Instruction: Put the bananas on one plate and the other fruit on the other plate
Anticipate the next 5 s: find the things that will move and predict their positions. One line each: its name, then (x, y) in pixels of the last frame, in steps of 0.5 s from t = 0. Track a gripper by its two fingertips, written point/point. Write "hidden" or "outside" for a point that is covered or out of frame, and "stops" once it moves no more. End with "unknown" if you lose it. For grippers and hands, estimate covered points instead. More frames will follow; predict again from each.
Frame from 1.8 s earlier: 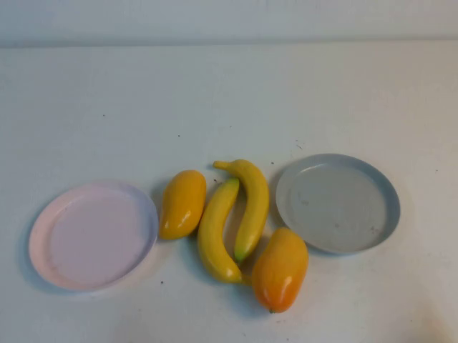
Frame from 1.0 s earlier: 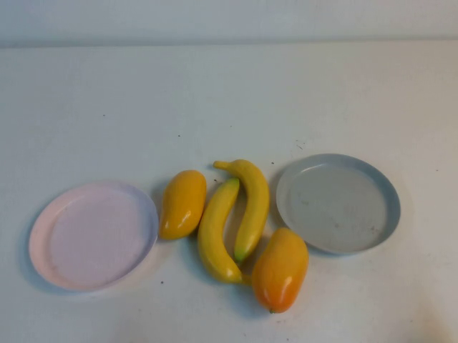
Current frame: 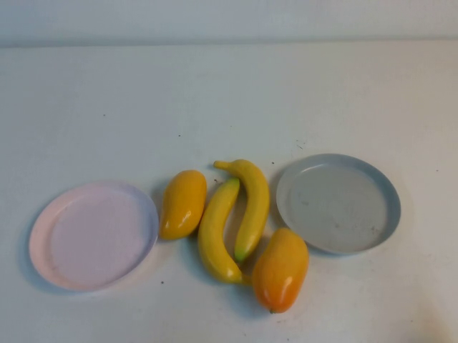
yellow mango: (183, 204) (183, 204) (183, 204) (183, 204) (183, 204) (183, 204) (183, 204) (183, 204) (183, 179) (154, 180) (106, 208)
robot's left gripper: outside outside (12, 225)/(12, 225) (154, 185)/(154, 185) (163, 179)/(179, 185) (162, 179)/(202, 192) (168, 189)/(207, 201) (171, 191)/(205, 201) (175, 170)/(209, 179) (149, 125)/(188, 137) (68, 184)/(114, 197)

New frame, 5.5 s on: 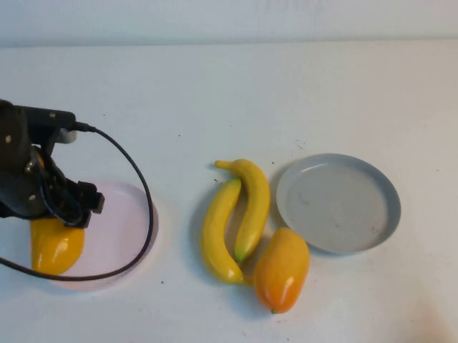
yellow mango: (57, 237) (63, 245) (68, 252) stops
orange-red mango: (281, 270) (281, 270) (281, 270) (281, 270) (281, 270) (279, 269) (278, 268) (212, 242) (131, 210) (119, 213) (124, 225)
robot's left gripper: (37, 213)/(82, 219) (51, 235)/(96, 241) (77, 199)/(126, 209) (242, 220)/(284, 252) (267, 240)/(306, 275) (267, 250)/(304, 284) (270, 255)/(301, 284) (234, 191)/(271, 214) (111, 197)/(151, 207) (103, 209)/(142, 218) (96, 214)/(141, 225)

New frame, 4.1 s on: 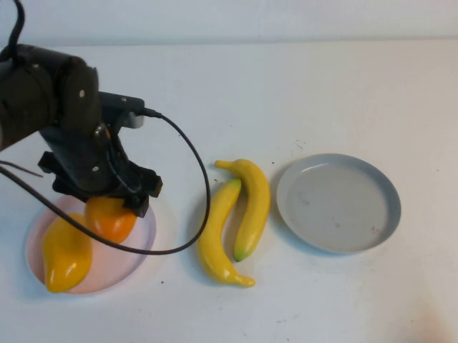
orange-red mango: (114, 204) (120, 216) (125, 227) (127, 232) stops
robot's left gripper: (100, 200)/(140, 210) (103, 211)/(142, 220) (93, 209)/(139, 220) (71, 214)/(73, 215) (21, 268)/(21, 268) (29, 248)/(29, 248) outside outside stops

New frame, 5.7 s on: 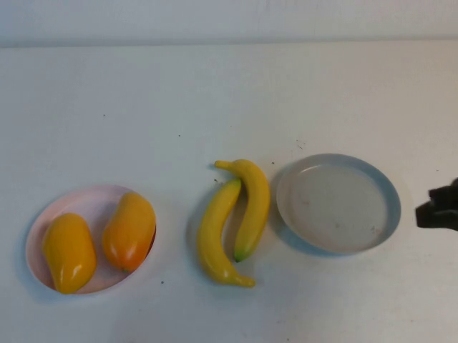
yellow banana: (250, 205) (255, 205) (259, 205) (263, 204) (299, 194) (369, 187) (361, 202) stops
yellow banana: (218, 237) (217, 237) (217, 237) (216, 237) (214, 240) (214, 240) (214, 240) (214, 240) (216, 240) (225, 218) (270, 181)
robot's right gripper: (424, 219)/(424, 219) (277, 193)/(294, 185) (246, 186)/(269, 172) (249, 191)/(266, 180) (271, 133)/(291, 128) (363, 169)/(385, 169) (355, 179)/(384, 179) (244, 216)/(272, 208) (196, 263)/(223, 248) (200, 268)/(220, 259) (265, 176)/(288, 176)

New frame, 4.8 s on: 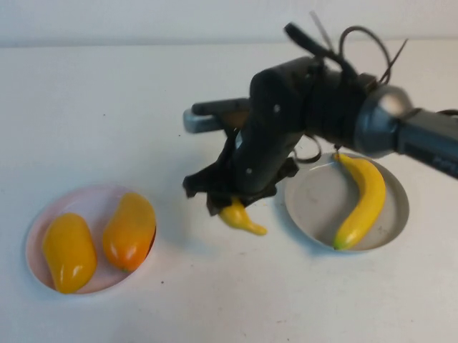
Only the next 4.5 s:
yellow banana: (235, 186) (323, 174) (320, 184) stops
robot's right gripper: (213, 208)/(236, 204) (300, 184)/(322, 188) (294, 195)/(324, 202) (339, 178)/(343, 177) (427, 252)/(427, 252) outside outside outside outside outside

